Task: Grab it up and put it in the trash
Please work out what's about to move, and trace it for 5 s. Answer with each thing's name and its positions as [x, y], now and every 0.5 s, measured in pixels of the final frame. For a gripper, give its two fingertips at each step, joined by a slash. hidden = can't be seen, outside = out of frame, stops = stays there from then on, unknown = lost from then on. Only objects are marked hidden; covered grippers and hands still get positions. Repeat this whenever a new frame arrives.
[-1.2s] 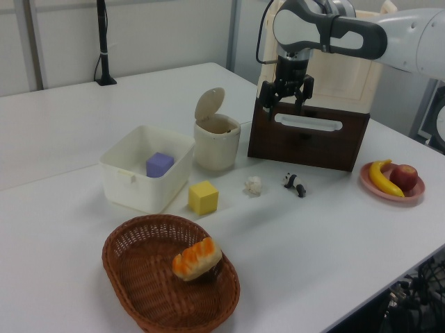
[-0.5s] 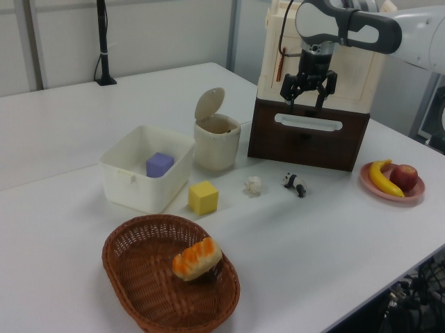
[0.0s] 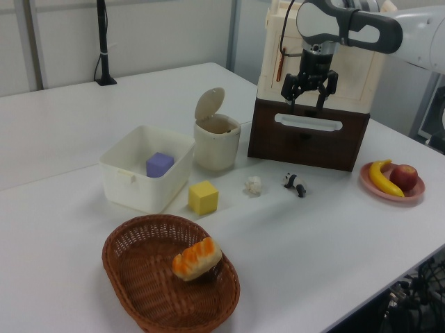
crumpled white paper ball: [253, 185] [253, 185] [253, 185] [253, 185] [253, 185] [253, 185] [253, 178] [254, 143] [243, 104] hidden hidden
gripper: [319, 109]/[292, 112] [317, 111]/[290, 114] [315, 118]/[288, 122] [300, 130]/[275, 135] [274, 161]/[250, 169] [266, 177]/[244, 186] [254, 187]/[244, 192] [262, 146]/[252, 150] [246, 97]/[233, 100] [240, 98]/[214, 101] [244, 107]/[218, 110]

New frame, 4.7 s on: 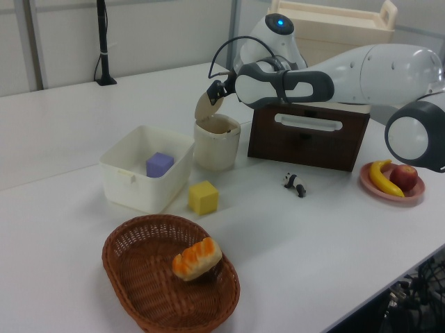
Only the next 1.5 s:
gripper: [239, 99]/[214, 102] [253, 115]/[227, 119] [285, 118]/[257, 124] [291, 125]/[263, 131]

